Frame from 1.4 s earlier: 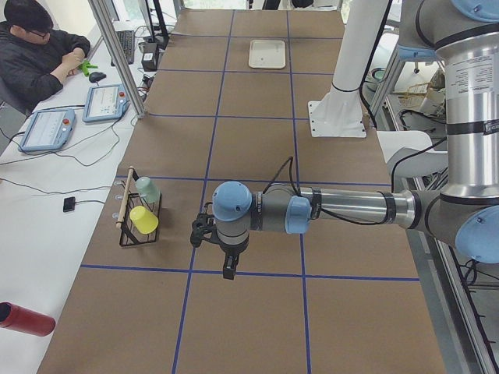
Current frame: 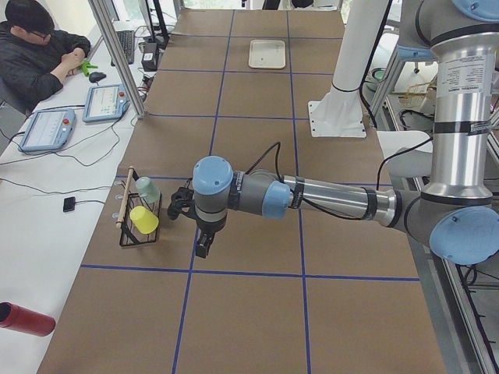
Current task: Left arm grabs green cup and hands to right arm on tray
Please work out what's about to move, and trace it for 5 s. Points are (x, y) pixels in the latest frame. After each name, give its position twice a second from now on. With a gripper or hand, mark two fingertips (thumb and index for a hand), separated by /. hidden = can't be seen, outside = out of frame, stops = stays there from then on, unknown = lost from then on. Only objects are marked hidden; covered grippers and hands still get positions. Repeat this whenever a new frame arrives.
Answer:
robot's left gripper: (194, 237)/(207, 212) (167, 203)/(181, 180) (150, 189)/(161, 168) (149, 191)/(157, 172) (142, 189)/(150, 171) (144, 189)/(151, 172) (145, 192)/(152, 175) (145, 192)/(152, 175) (145, 191)/(152, 175) (140, 192)/(147, 176) (139, 192)/(146, 176)
robot's right gripper: (238, 11)/(235, 4) (226, 13)/(224, 6) (218, 18)/(216, 11) (218, 21)/(216, 14) stops

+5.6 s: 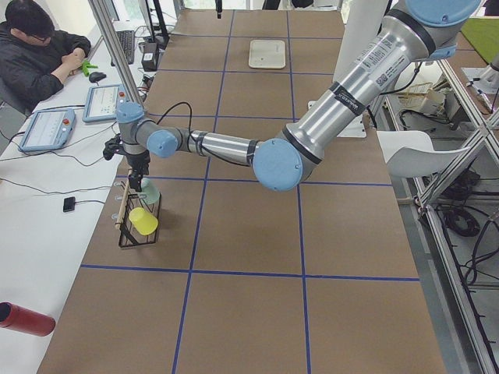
pale green cup: (147, 189) (147, 189) (148, 189) (149, 189) (146, 185) (143, 180) (144, 176) (146, 172) hidden hidden hidden
robot's left gripper: (139, 191)/(146, 175) (140, 192)/(147, 177) (141, 193)/(148, 178) (142, 192)/(148, 179) (139, 191)/(145, 179) (135, 183)/(141, 171) (134, 177)/(140, 164) (141, 173)/(146, 159) (149, 161)/(152, 145) (156, 144)/(156, 128) (168, 128)/(165, 111)

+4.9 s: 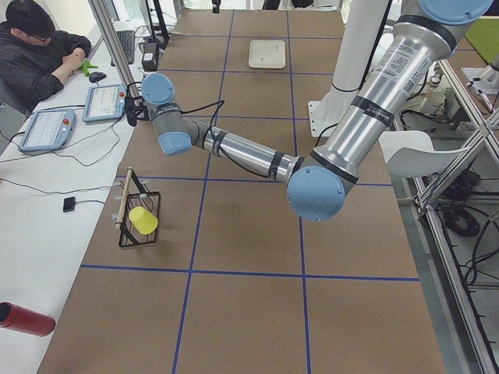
pale green cup: hidden hidden hidden hidden hidden (236, 50) (250, 41) (261, 34) stops
robot's left gripper: (165, 131)/(162, 114) (184, 116)/(179, 99) (198, 98)/(193, 81) (204, 93)/(199, 76) (218, 79)/(211, 63) (235, 62)/(228, 47) (253, 50)/(245, 35) (263, 49)/(255, 35) stops
robot's right gripper: (214, 17)/(216, 18) (218, 9)/(221, 12) (218, 2)/(222, 7) outside/(219, 6) outside/(223, 9) (233, 2)/(234, 15) (244, 3)/(245, 20) (255, 6)/(257, 27) (261, 13)/(265, 35) (263, 15)/(267, 37) (261, 18)/(266, 39)

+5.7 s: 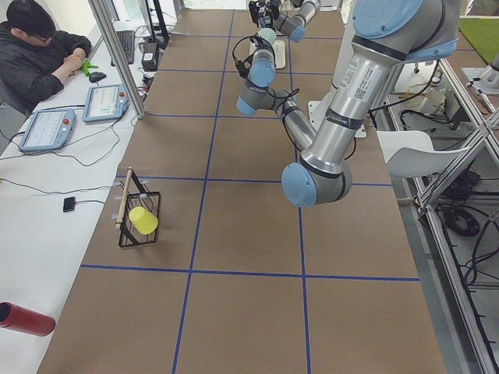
pale green cup: (266, 37) (268, 37) (269, 37) (269, 37) (267, 37) (262, 37) (250, 41) (239, 45) (228, 39) (223, 28) (226, 23)
robot's left gripper: (267, 51)/(259, 38) (269, 52)/(261, 38) (269, 52)/(261, 38) (269, 52)/(261, 38) (270, 52)/(261, 34) (270, 53)/(260, 33) (264, 61)/(256, 40) (247, 83)/(243, 61) (225, 119)/(224, 97) (210, 169)/(214, 147) (200, 211)/(210, 190)
robot's right gripper: (260, 19)/(265, 40) (260, 19)/(265, 40) (260, 24)/(264, 40) (261, 30)/(263, 38) (262, 34)/(262, 34) (261, 34)/(261, 35) (249, 40)/(249, 40) (236, 46)/(237, 46) (224, 40)/(224, 40) (220, 29)/(220, 29) (224, 22)/(224, 22)

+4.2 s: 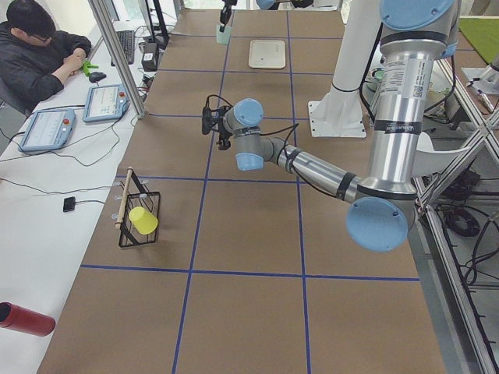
pale green cup: (224, 34) (222, 23) (231, 24) (241, 26) (250, 29) (257, 37) (263, 44) (265, 47) stops
robot's left gripper: (219, 141)/(219, 118) (203, 187)/(210, 166) (204, 227)/(216, 206) (219, 255)/(231, 230) (230, 270)/(240, 243) stops
robot's right gripper: (221, 36)/(221, 36) (220, 24)/(220, 24) (228, 23)/(228, 22) (238, 25)/(238, 24) (248, 35)/(248, 34) (257, 45)/(257, 45) (262, 51)/(262, 51) (264, 51)/(264, 51) (264, 53)/(264, 52) (262, 53)/(261, 47) (253, 36)/(252, 28)

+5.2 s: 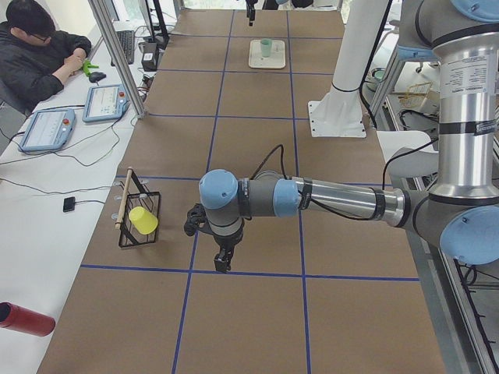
green-handled tool: (90, 61) (90, 61) (90, 61) (91, 61) (91, 61) (92, 61) (91, 59) (89, 54) (86, 50) stops
hand on the right: (76, 56)/(73, 71) (76, 56)/(73, 71) (76, 56)/(73, 71) (74, 58)/(71, 71) (69, 60)/(65, 71) (63, 63)/(58, 72) (64, 62)/(60, 70) (69, 57)/(69, 66) (73, 54)/(76, 62) stops
robot's left gripper: (227, 268)/(238, 241) (230, 272)/(240, 245) (228, 281)/(237, 253) (226, 280)/(233, 250) stops
robot's right gripper: (249, 29)/(246, 21) (243, 10)/(239, 4) (246, 4)/outside (248, 4)/outside (251, 5)/outside (248, 4)/outside (247, 4)/outside stops

